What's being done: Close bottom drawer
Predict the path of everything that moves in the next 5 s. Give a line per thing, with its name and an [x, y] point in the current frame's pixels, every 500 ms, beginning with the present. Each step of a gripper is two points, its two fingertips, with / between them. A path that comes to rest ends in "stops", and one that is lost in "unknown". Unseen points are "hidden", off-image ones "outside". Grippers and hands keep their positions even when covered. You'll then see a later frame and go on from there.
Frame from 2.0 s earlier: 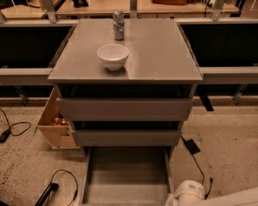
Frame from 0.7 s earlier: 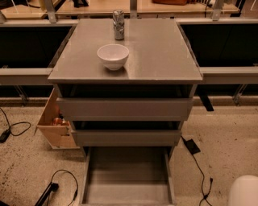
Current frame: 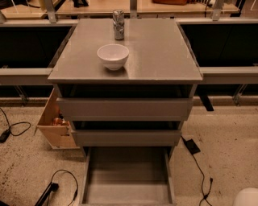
grey drawer: [127, 178] [127, 177] [128, 175] [128, 173] [128, 170] [127, 166] [127, 162] [127, 160] [127, 159] [128, 157] [127, 156]
robot gripper with yellow fingers: outside outside outside [143, 203]/[141, 204] [142, 199]/[140, 202] [141, 192]/[138, 196] [141, 184]/[138, 188] [141, 175]/[138, 180] [141, 170]/[138, 174] [141, 167]/[138, 171] [141, 163]/[138, 168]

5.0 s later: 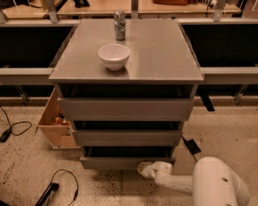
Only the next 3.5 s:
robot gripper with yellow fingers: [141, 163]/[138, 168] [141, 163]/[138, 168] [141, 163]/[138, 168] [142, 161]/[138, 173] [143, 159]/[137, 178] [143, 159]/[137, 179] [141, 165]/[139, 173] [148, 169]/[146, 173]

